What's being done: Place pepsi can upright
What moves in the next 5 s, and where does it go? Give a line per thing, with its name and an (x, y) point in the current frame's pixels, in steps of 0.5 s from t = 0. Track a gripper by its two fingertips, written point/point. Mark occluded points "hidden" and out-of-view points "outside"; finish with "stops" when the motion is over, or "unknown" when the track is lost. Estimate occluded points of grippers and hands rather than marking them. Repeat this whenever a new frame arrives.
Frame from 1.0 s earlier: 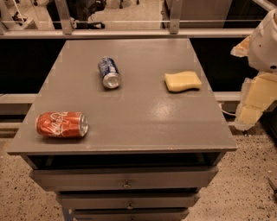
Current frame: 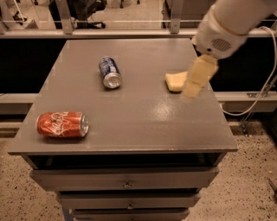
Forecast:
blue Pepsi can: (109, 73) (109, 73) (109, 73) (109, 73) (109, 73) (109, 73) (109, 73) (109, 73) (109, 73) (109, 71) (107, 66)
robot gripper with yellow fingers: (185, 100)/(193, 41) (151, 85)/(166, 36) (144, 83)/(161, 35) (125, 78)/(154, 39) (107, 73)/(147, 43) (92, 70)/(139, 48) (83, 73)/(132, 52) (80, 77)/(126, 56) (85, 81)/(125, 60) (95, 75)/(118, 62) (93, 66)/(115, 56)

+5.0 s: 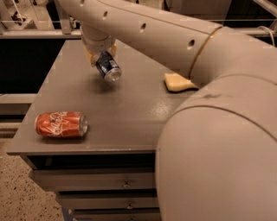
blue Pepsi can: (107, 66) (102, 63) (96, 60) (94, 57) (100, 53) (103, 55) (103, 66) (106, 77) (109, 87) (112, 88) (113, 88)
robot gripper with yellow fingers: (93, 66)/(115, 56) (86, 60)/(104, 50) (79, 55)/(92, 45) (77, 50)/(87, 40) (82, 46)/(93, 37) (87, 48)/(97, 39) (88, 60)/(99, 49) (91, 72)/(102, 60) (95, 83)/(106, 69) (100, 89)/(113, 73) (117, 88)/(135, 66)

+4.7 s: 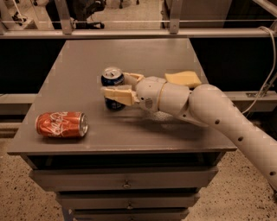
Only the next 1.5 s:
robot gripper with yellow fingers: (101, 91)/(116, 75) (125, 87)/(145, 62) (148, 84)/(175, 50) (164, 82)/(194, 41)

